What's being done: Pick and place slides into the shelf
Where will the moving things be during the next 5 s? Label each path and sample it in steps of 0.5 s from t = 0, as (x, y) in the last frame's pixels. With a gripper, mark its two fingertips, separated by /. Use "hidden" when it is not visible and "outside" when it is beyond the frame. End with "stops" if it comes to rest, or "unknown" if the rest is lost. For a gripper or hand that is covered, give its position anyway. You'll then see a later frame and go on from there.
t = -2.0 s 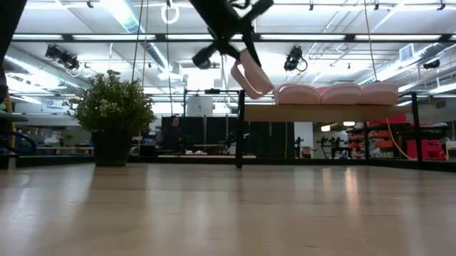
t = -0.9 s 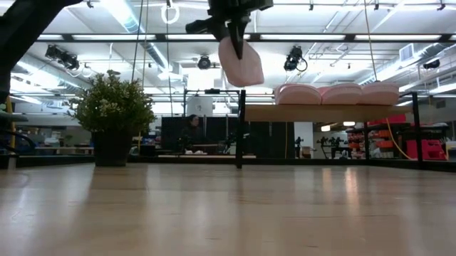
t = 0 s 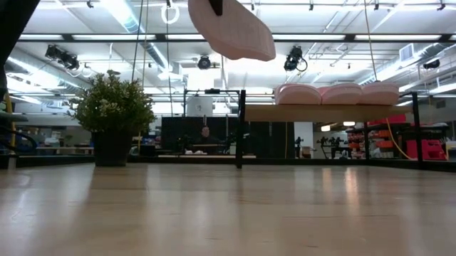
pink slide: (232, 27) (233, 25) (237, 18) (239, 14) hidden hidden hidden hidden hidden hidden (272, 20)
robot's left gripper: (214, 20)/(217, 18) (211, 12)/(214, 9) (208, 1)/outside (208, 3)/outside outside outside outside outside outside outside outside
robot's right gripper: outside (270, 17)/(261, 15) (274, 12)/(259, 19) (282, 15)/(277, 17) outside outside outside outside outside outside outside

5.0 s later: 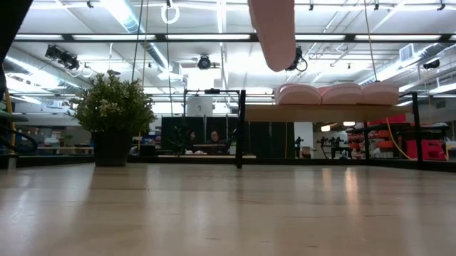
pink slide: (272, 20) (266, 41) (260, 63) (262, 70) (267, 79) (258, 80) (253, 82) (262, 83) (268, 82) (264, 83) (260, 85)
robot's left gripper: outside (265, 5)/(266, 7) (258, 32)/(259, 33) (259, 44)/(258, 45) (274, 76)/(273, 78) (255, 65)/(254, 66) (248, 68)/(247, 69) (266, 69)/(265, 70) (277, 67)/(276, 68) (267, 74)/(266, 77) (262, 75)/(260, 80)

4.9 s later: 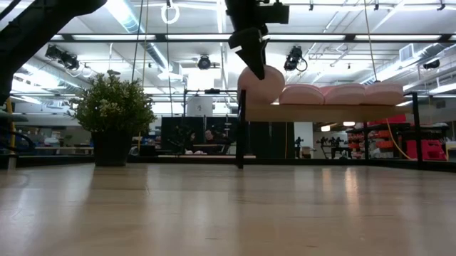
robot's left gripper: (264, 75)/(262, 79) (257, 70)/(253, 77) (244, 44)/(243, 52) (228, 72)/(240, 68) (240, 70)/(246, 66) (238, 75)/(239, 75) (244, 83)/(245, 83) (249, 81)/(250, 81) (254, 85)/(255, 84) (260, 81)/(260, 81) (255, 77)/(260, 75)

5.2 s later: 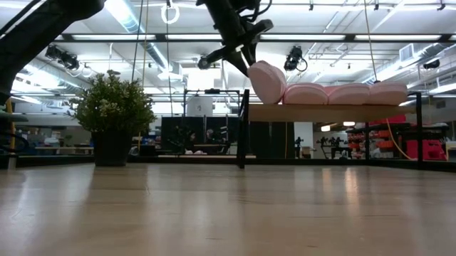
pink slide: (267, 82) (264, 82) (266, 82) (264, 83) (264, 82) (261, 82) (257, 85) stops
robot's left gripper: (253, 77)/(260, 73) (247, 78)/(256, 74) (248, 77)/(257, 71) (241, 80)/(251, 75) (238, 79)/(254, 71) (230, 79)/(247, 72) (228, 68)/(244, 60) (208, 17)/(223, 7) (195, 7)/outside stops
robot's right gripper: outside outside outside outside outside outside outside (390, 66)/(385, 64) (380, 75)/(375, 73) (380, 77)/(379, 77) (379, 78)/(378, 78)

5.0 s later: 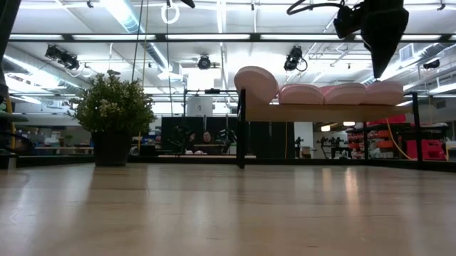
pink slide: (256, 85) (256, 85) (256, 85) (256, 85) (255, 85) (252, 85) (249, 85) stops
pink slide: (301, 95) (301, 95) (301, 95) (301, 95) (300, 94) (298, 93) (294, 92) stops
pink slide: (343, 94) (343, 94) (343, 94) (343, 94) (342, 93) (341, 92) (338, 91) (337, 90) (333, 87) (330, 86) (333, 90)
pink slide: (383, 93) (383, 93) (383, 93) (383, 94) (384, 93) (388, 91) (387, 89) (380, 86) (372, 80) (372, 79) (378, 88)
robot's right gripper: (379, 78)/(378, 78) (386, 82)/(382, 79) (379, 89)/(376, 84) (379, 90)/(378, 87) (382, 87)/(382, 86) (388, 82)/(388, 82) (385, 79)/(385, 78) (373, 73)/(373, 73) (360, 59)/(360, 59) (347, 39)/(347, 39) (345, 28)/(345, 28)

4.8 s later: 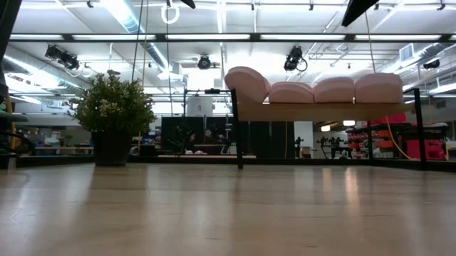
robot's left gripper: (195, 8)/outside (196, 8)/outside (196, 7)/outside (194, 9)/(208, 2) (190, 13)/(204, 8) (185, 17)/(199, 14) (183, 18)/(197, 15) (184, 17)/(197, 15) (185, 16)/(199, 13) (186, 16)/(200, 12) (191, 16)/(203, 10)
robot's right gripper: (344, 25)/(344, 25) (352, 47)/(352, 47) (356, 68)/(356, 65) (352, 82)/(352, 78) (356, 79)/(356, 76) (359, 82)/(361, 78) (360, 81)/(361, 80) (359, 80)/(360, 80) (351, 73)/(351, 73) (334, 58)/(334, 63) (328, 30)/(326, 43)

